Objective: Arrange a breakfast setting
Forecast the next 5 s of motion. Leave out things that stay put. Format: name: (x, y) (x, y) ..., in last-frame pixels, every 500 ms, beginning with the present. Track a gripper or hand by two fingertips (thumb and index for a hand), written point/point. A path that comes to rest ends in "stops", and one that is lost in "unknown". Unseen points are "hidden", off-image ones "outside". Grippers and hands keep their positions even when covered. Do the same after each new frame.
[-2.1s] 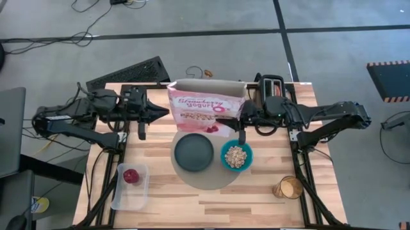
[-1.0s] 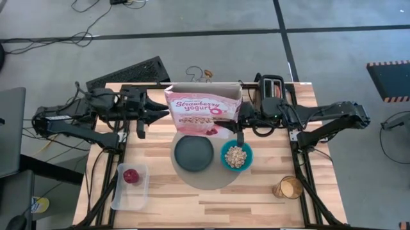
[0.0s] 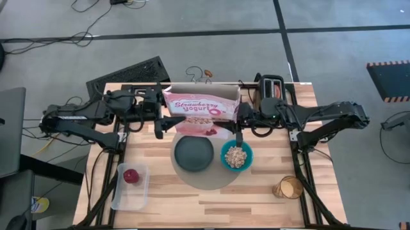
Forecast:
pink cereal box: (202, 110) (202, 109) (190, 103) (184, 100) (177, 98) (172, 102) (170, 105) (167, 105) (164, 104) (161, 104) (160, 103)
robot's left gripper: (184, 102)/(186, 116) (187, 110)/(187, 111) (174, 104)/(174, 104) (162, 95)/(162, 95) (163, 99)/(163, 99) (161, 104)/(161, 104) (159, 108)/(159, 108) (156, 111)/(156, 111) (151, 114)/(151, 114) (150, 113)/(150, 114) (151, 118)/(156, 122)
robot's right gripper: (214, 121)/(214, 116) (214, 121)/(214, 116) (232, 116)/(232, 104) (241, 113)/(243, 101) (229, 120)/(231, 109) (209, 117)/(213, 107) (196, 94)/(196, 93) (184, 88)/(184, 88) (175, 87)/(176, 87) stops

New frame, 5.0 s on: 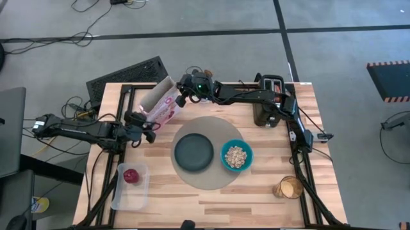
robot's left gripper: (151, 118)/(156, 122) (147, 121)/(151, 125) (143, 130)/(147, 134) (142, 128)/(146, 133) (141, 130)/(143, 135) (144, 131)/(145, 136) (145, 141)/(144, 147) (146, 158)/(144, 165) (156, 141)/(158, 147) (156, 136)/(159, 142) (156, 139)/(158, 145)
robot's right gripper: (173, 85)/(174, 85) (174, 85)/(174, 85) (175, 88)/(176, 87) (180, 85)/(183, 80) (198, 96)/(200, 90) (211, 142)/(210, 135) (213, 152)/(214, 145) (221, 151)/(223, 145) (254, 109)/(257, 103) (271, 82)/(278, 78) (277, 86)/(284, 83)

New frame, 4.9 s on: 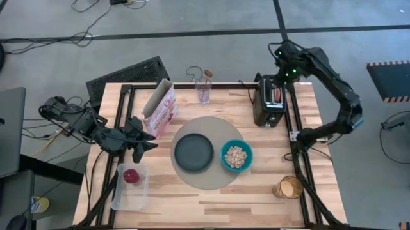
bagel half: (277, 93) (277, 93) (277, 93) (277, 93) (277, 93) (277, 93) (277, 93) (272, 88) (262, 78) (229, 93) (210, 113)
robot's right gripper: (277, 85)/(285, 83) (276, 87)/(282, 85) (277, 91)/(283, 88) (276, 93)/(282, 91) (276, 92)/(281, 90) (275, 95)/(281, 93) (278, 94)/(280, 93) (279, 86)/(281, 85) (274, 75)/(276, 74) (236, 90)/(237, 89) (217, 111)/(217, 110)

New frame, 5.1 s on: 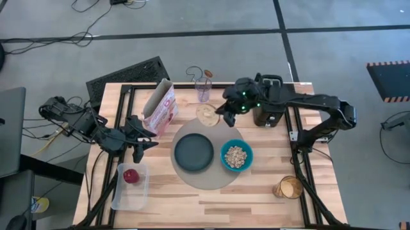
bagel half: (208, 115) (200, 128) (194, 142) (192, 149) (191, 151) stops
robot's left gripper: (157, 136)/(159, 143) (157, 136)/(159, 143) (157, 136)/(159, 143) (158, 136)/(159, 143) (157, 138)/(159, 145) (158, 138)/(160, 152) (140, 160)/(147, 171) (127, 167)/(138, 179) (124, 171)/(134, 184) (128, 172)/(138, 184) (130, 173)/(135, 182)
robot's right gripper: (215, 113)/(216, 111) (209, 125)/(209, 124) (199, 141)/(200, 139) (197, 148)/(198, 147) (197, 149)/(199, 145) (206, 136)/(208, 128) (211, 138)/(213, 130) stops

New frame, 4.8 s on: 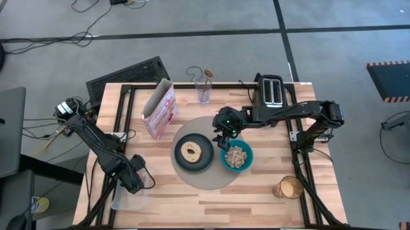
red apple: hidden (135, 177) (154, 170) (183, 153) (201, 134) (203, 127) stops
robot's left gripper: (130, 173)/(136, 182) (127, 172)/(132, 183) (148, 166)/(153, 176) (184, 148)/(190, 158) (198, 127)/(204, 136) (201, 121)/(208, 128) stops
robot's right gripper: (212, 141)/(214, 132) (213, 139)/(215, 130) (226, 135)/(226, 124) (251, 136)/(250, 125) (261, 130)/(261, 119) (262, 127)/(264, 116) (262, 126)/(264, 116) stops

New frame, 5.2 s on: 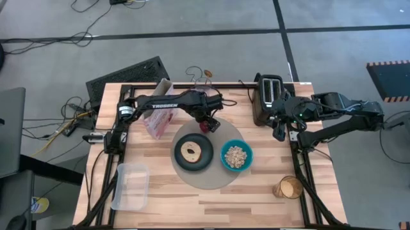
wooden spoon: (206, 83) (206, 83) (206, 83) (206, 83) (206, 83) (206, 83) (206, 83) (205, 84) (205, 81) (211, 72) (219, 90)
human hand: outside outside outside outside outside (236, 222)/(238, 210) (231, 222)/(233, 211) (229, 224)/(231, 214) (232, 226)/(234, 218) (243, 229)/(247, 224) outside
robot's left gripper: (201, 118)/(210, 126) (204, 113)/(213, 121) (204, 103)/(212, 114) (178, 95)/(181, 112) (159, 94)/(163, 109) (160, 98)/(165, 111) (160, 98)/(165, 111) (160, 98)/(165, 111) (160, 98)/(165, 111) (161, 97)/(167, 110) (176, 97)/(182, 111)
robot's right gripper: (262, 123)/(264, 113) (262, 123)/(264, 113) (257, 123)/(260, 112) (228, 102)/(232, 92) (213, 78)/(219, 71) (208, 79)/(213, 73) (205, 78)/(209, 73) (206, 77)/(207, 76) (206, 74)/(207, 73) (217, 59)/(217, 58) (223, 75)/(223, 74)

